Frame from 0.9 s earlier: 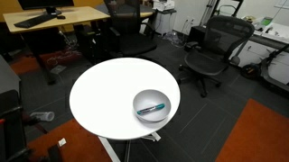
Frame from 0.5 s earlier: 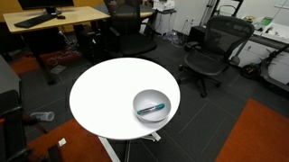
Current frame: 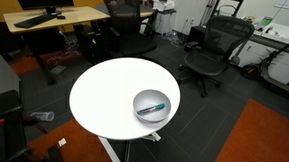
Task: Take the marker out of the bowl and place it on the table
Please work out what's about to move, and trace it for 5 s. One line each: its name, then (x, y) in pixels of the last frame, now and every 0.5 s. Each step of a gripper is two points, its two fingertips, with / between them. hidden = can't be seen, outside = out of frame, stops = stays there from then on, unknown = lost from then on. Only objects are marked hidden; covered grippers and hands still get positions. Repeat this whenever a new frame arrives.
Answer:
gripper: outside (5, 23)/(15, 24) (56, 53)/(58, 46) (97, 77)/(95, 65) (123, 85)/(119, 72) (136, 90)/(130, 77) (149, 96)/(140, 82) (155, 104)/(146, 90) (158, 110)/(149, 96) (159, 112)/(150, 99) (159, 114)/(150, 101)

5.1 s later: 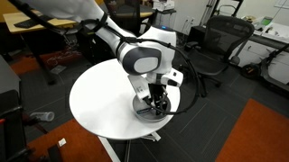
teal-capped marker: (151, 109) (151, 109) (151, 108) (142, 90) (133, 73) (111, 78) (96, 85) (86, 87) (83, 85) (85, 85) (87, 86)
gripper: (158, 114)/(151, 103) (155, 112)/(153, 108) (155, 109)/(154, 106) (159, 94)/(157, 92) (140, 75)/(139, 72) (113, 77)/(112, 75) (100, 89)/(100, 87) (89, 88)/(89, 86) (86, 85)/(85, 83) (90, 85)/(89, 83) (93, 85)/(90, 81)

